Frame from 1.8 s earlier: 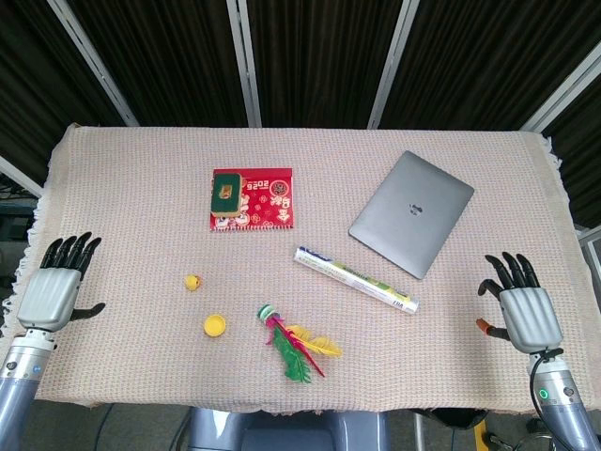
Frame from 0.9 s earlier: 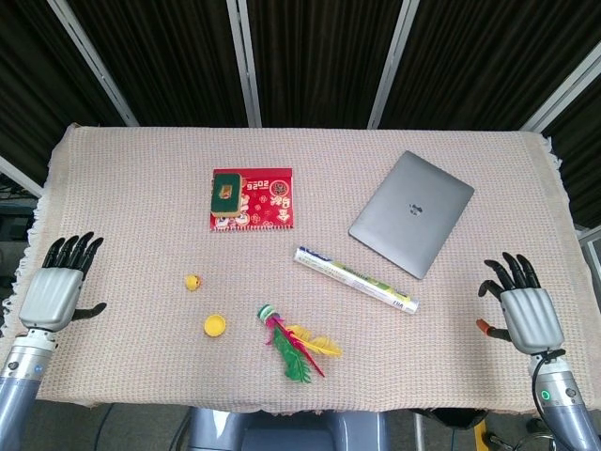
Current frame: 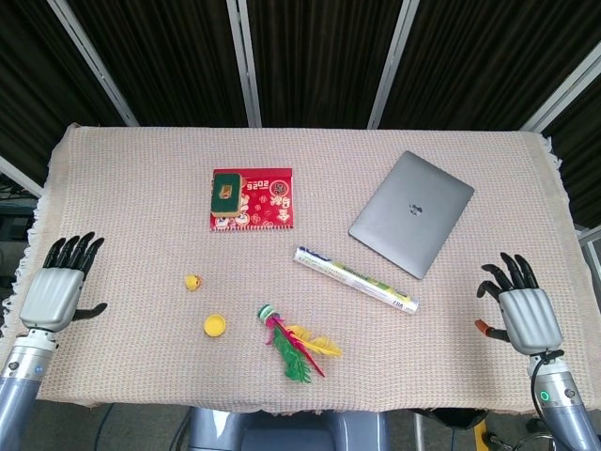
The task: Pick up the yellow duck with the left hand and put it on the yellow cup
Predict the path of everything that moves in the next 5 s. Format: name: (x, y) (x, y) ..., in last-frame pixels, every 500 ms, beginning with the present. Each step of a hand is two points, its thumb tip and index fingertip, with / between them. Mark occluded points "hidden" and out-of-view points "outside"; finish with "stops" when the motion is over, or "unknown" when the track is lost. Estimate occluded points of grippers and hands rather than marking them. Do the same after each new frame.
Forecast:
left hand: (107, 304)/(104, 239) (103, 289)/(107, 232) (136, 284)/(140, 238) (165, 281)/(170, 247) (179, 290)/(184, 260) (184, 290)/(187, 265) (188, 291)/(191, 270) (190, 292)/(193, 273) (190, 291)/(192, 274) stops

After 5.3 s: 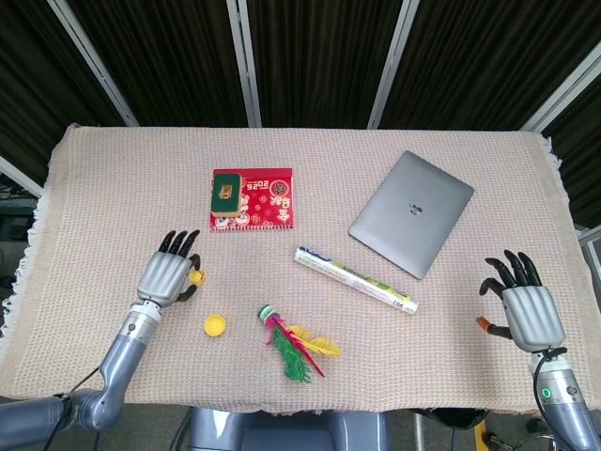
yellow duck: (196, 277) (218, 283) (229, 286) (234, 276) (235, 280) (227, 298) (219, 312) (214, 319) (209, 324) stops
left hand: (194, 286)/(197, 269) (216, 292)/(220, 275) (226, 295)/(230, 277) (231, 285)/(235, 269) (231, 290)/(235, 273) (223, 308)/(226, 290) (216, 321)/(218, 303) (211, 328)/(214, 310) (207, 333)/(209, 316) stops
right hand: (477, 319)/(482, 294) (483, 314)/(488, 289) (485, 315)/(491, 290) (495, 319)/(503, 294) (494, 318)/(501, 294) (491, 318)/(498, 294) (490, 318)/(496, 293) (488, 317)/(494, 293) stops

